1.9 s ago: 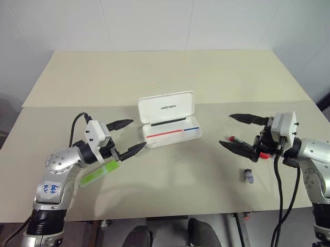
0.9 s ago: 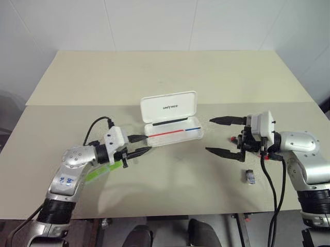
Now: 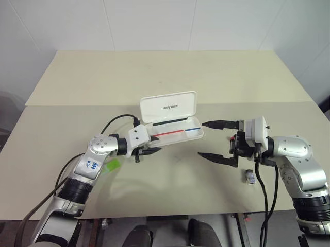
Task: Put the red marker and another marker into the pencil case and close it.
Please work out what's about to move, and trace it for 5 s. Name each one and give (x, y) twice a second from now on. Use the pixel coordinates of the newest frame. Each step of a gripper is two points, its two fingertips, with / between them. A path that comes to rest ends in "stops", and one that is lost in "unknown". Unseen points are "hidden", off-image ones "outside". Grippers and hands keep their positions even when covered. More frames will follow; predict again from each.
white pencil case: (171, 119) (170, 118) (173, 124) (176, 132) (180, 139) (181, 141) (181, 140) (180, 143) stops
left gripper: (159, 139)/(161, 148) (162, 141)/(163, 150) (162, 147)/(163, 155) (161, 154)/(162, 160) (163, 162)/(164, 167) (169, 161)/(169, 179) (172, 160)/(173, 187) (176, 166)/(176, 193) (177, 162)/(178, 188) (176, 156)/(177, 184) (166, 146)/(168, 175)
right gripper: (202, 124)/(197, 153) (217, 130)/(214, 157) (222, 131)/(220, 157) (222, 130)/(221, 157) (220, 131)/(218, 158) (218, 132)/(217, 158) (218, 132)/(217, 159) (219, 132)/(218, 159) (221, 132)/(218, 157) (223, 131)/(219, 155) (239, 134)/(231, 153)

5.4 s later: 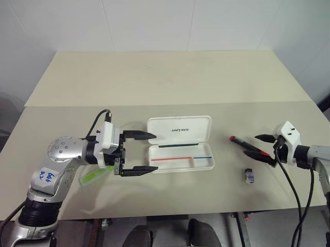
red and black marker: (250, 147) (247, 146) (249, 128) (217, 124) (189, 138) (179, 148) (175, 150) (176, 148) stops
left gripper: (157, 137)/(158, 168) (149, 134)/(152, 165) (146, 132)/(149, 161) (134, 133)/(138, 160) (124, 137)/(130, 164) (124, 139)/(130, 165) (124, 139)/(130, 165) (119, 143)/(126, 169) (103, 153)/(113, 177) (91, 162)/(103, 183) (95, 166)/(103, 178)
right gripper: (255, 137)/(243, 151) (249, 141)/(242, 149) (248, 125)/(244, 130) (218, 121)/(216, 128) (189, 135)/(188, 142) (179, 144)/(179, 152) (177, 144)/(179, 156) (182, 136)/(186, 159) (196, 128)/(201, 158) (205, 127)/(210, 157) (203, 129)/(209, 159)

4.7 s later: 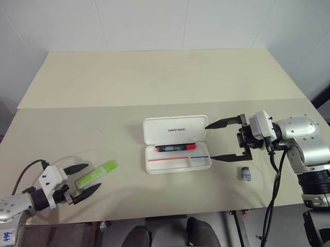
green highlighter: (98, 173) (99, 171) (109, 155) (147, 155) (168, 158) (173, 162) stops
left gripper: (89, 165)/(102, 183) (99, 167)/(103, 175) (108, 150)/(113, 160) (146, 150)/(148, 161) (167, 152)/(168, 163) (172, 155)/(173, 167) (173, 150)/(175, 173) (168, 146)/(169, 175) (157, 145)/(158, 174) (147, 139)/(146, 167) (149, 138)/(148, 166)
right gripper: (205, 128)/(210, 157) (203, 130)/(208, 161) (200, 130)/(205, 160) (202, 136)/(206, 164) (208, 140)/(210, 168) (213, 139)/(212, 167) (214, 140)/(212, 168) (229, 144)/(223, 169) (255, 154)/(240, 172) (252, 164)/(231, 175) (250, 166)/(236, 172)

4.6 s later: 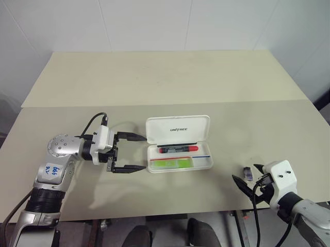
small blue-grey eraser: (249, 175) (248, 173) (244, 169) (229, 156) (210, 154) (205, 156) (202, 158) (201, 161) stops
left gripper: (147, 139)/(146, 167) (150, 137)/(149, 166) (152, 135)/(151, 164) (154, 135)/(153, 164) (155, 137)/(155, 166) (154, 139)/(155, 168) (154, 139)/(155, 167) (153, 137)/(155, 165) (151, 132)/(153, 159) (143, 135)/(144, 148) (140, 134)/(140, 136)
right gripper: (253, 164)/(232, 175) (249, 166)/(237, 172) (244, 165)/(238, 166) (226, 152)/(223, 156) (205, 152)/(205, 157) (199, 154)/(199, 159) (196, 151)/(197, 161) (196, 143)/(199, 166) (222, 132)/(219, 156) (227, 133)/(225, 158) (226, 132)/(224, 157)

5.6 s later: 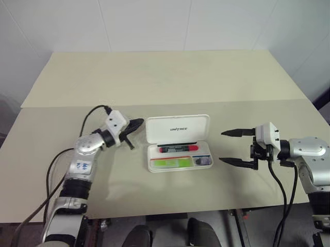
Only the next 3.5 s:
white pencil case: (178, 144) (180, 148) (181, 154) stops
left gripper: (143, 119)/(144, 121) (160, 124)/(161, 126) (171, 139)/(171, 141) (175, 150)/(175, 151) (175, 153)/(175, 154) (165, 146)/(166, 149) (151, 138)/(156, 152) (137, 131)/(146, 154)
right gripper: (221, 134)/(219, 158) (220, 134)/(217, 158) (224, 132)/(222, 157) (223, 135)/(222, 160) (219, 138)/(218, 162) (215, 138)/(214, 163) (223, 134)/(219, 157) (230, 130)/(224, 151)

